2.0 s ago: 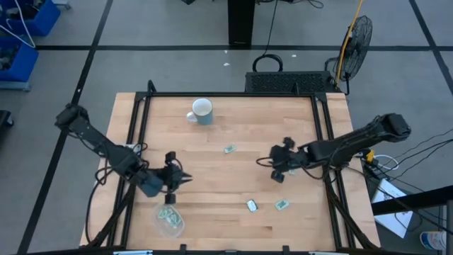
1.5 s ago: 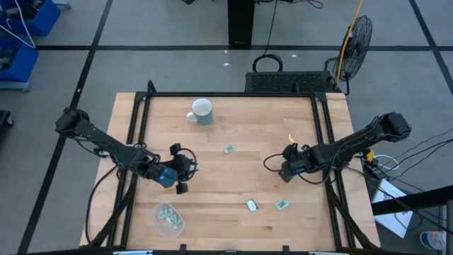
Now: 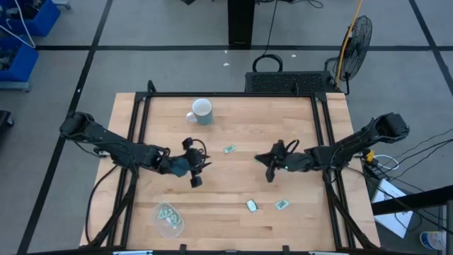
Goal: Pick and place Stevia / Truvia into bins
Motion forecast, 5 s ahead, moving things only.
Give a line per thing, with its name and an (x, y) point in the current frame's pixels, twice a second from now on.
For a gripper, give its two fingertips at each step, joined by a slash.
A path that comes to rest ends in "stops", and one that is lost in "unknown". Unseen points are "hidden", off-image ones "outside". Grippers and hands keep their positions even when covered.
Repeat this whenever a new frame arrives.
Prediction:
green sweetener packet: (257, 158) (233, 161) (224, 161) (225, 160) (225, 160) (227, 163) (234, 159) (253, 156) (274, 152) (273, 154) (243, 169)
robot's left gripper: (210, 157)/(211, 162) (226, 157)/(227, 162) (225, 158)/(226, 163) (224, 159)/(225, 164) (204, 158)/(205, 164) (196, 152)/(197, 157) (182, 145)/(183, 150) (154, 137)/(154, 142) (165, 143)/(164, 149) (171, 146)/(170, 152) (170, 146)/(170, 152)
robot's right gripper: (255, 157)/(255, 156) (232, 159)/(232, 159) (222, 160)/(222, 160) (222, 159)/(222, 159) (223, 158)/(223, 158) (224, 161)/(224, 161) (227, 160)/(227, 160) (251, 154)/(251, 154) (276, 148)/(276, 148) (276, 151)/(276, 151) (241, 169)/(241, 169)

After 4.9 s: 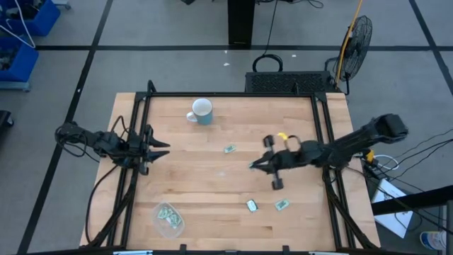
green sweetener packet: (251, 166) (210, 184) (178, 198) (170, 214) (173, 222) (173, 220) stops
robot's right gripper: (249, 164)/(249, 164) (205, 181)/(205, 181) (176, 197)/(176, 197) (169, 212)/(169, 212) (173, 222)/(173, 222) (175, 224)/(174, 219) (176, 221)/(173, 215) (235, 207)/(235, 202) (274, 206)/(277, 202) (283, 201)/(285, 196) (283, 204)/(284, 199)

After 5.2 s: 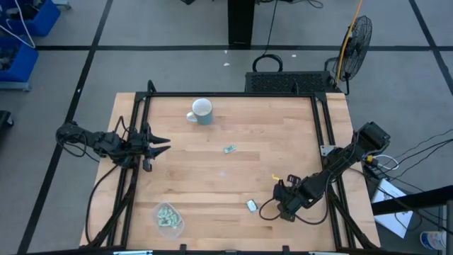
green sweetener packet: hidden hidden hidden (195, 196) (174, 208) (172, 215) (172, 219) (171, 222) stops
robot's left gripper: (170, 141)/(171, 146) (170, 141)/(171, 146) (170, 140)/(170, 146) (165, 134)/(165, 139) (164, 127)/(165, 132) (164, 126)/(165, 131) (165, 127)/(166, 132) (170, 134)/(172, 139) (178, 131)/(180, 135) (189, 133)/(191, 137) (199, 135)/(201, 139)
robot's right gripper: (283, 202)/(283, 201) (256, 196)/(256, 196) (227, 182)/(227, 182) (197, 192)/(197, 192) (173, 205)/(173, 205) (173, 215)/(173, 214) (173, 217)/(171, 211) (171, 212)/(169, 206) (183, 194)/(181, 187) (207, 170)/(206, 163) (236, 150)/(236, 144)

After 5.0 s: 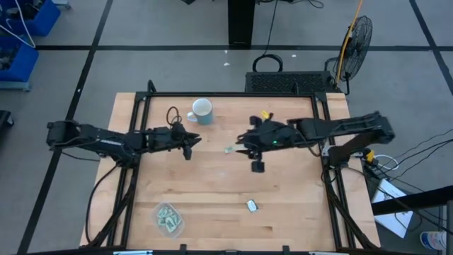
green sweetener packet: (229, 149) (229, 149) (229, 149) (229, 150) (227, 155) (225, 159) (191, 188) (171, 210) (170, 216) stops
robot's left gripper: (199, 135)/(201, 139) (221, 139)/(223, 143) (224, 144)/(226, 148) (224, 146)/(226, 149) (224, 148)/(226, 151) (227, 153)/(227, 154) (190, 185)/(190, 185) (167, 208)/(167, 208) (164, 216)/(164, 217) (167, 214)/(167, 218) (176, 209)/(175, 212)
robot's right gripper: (236, 150)/(236, 144) (248, 156)/(249, 151) (249, 157)/(249, 152) (249, 157)/(250, 152) (249, 157)/(250, 152) (249, 157)/(250, 152) (248, 157)/(249, 152) (246, 155)/(246, 149) (245, 152)/(245, 146) (244, 149)/(244, 143) (234, 179)/(233, 173)

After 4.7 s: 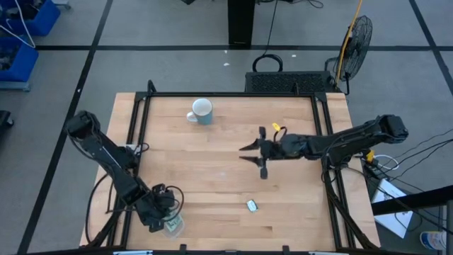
white sweetener packet: (252, 205) (252, 205) (252, 205) (252, 205) (252, 204) (232, 203) (207, 203) (174, 210) (170, 216) stops
robot's left gripper: (169, 212)/(169, 216) (183, 198)/(182, 201) (194, 175)/(194, 178) (197, 165)/(197, 168) (198, 162)/(198, 165) (197, 151)/(197, 154) (189, 127)/(191, 130) (185, 120)/(187, 122) (176, 115)/(178, 117) (177, 116)/(178, 119) (166, 122)/(167, 125)
robot's right gripper: (240, 156)/(240, 149) (240, 186)/(240, 180) (255, 203)/(255, 197) (252, 204)/(252, 197) (252, 204)/(252, 198) (246, 204)/(246, 204) (206, 203)/(206, 203) (171, 210)/(171, 209) (170, 215)/(169, 214) (171, 218)/(168, 212) (201, 194)/(199, 189)

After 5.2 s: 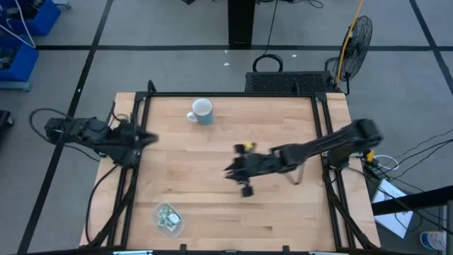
robot's left gripper: (160, 132)/(160, 135) (175, 157)/(174, 160) (179, 160)/(178, 163) stops
robot's right gripper: (223, 178)/(222, 172) (261, 170)/(260, 165) (276, 167)/(275, 162) stops

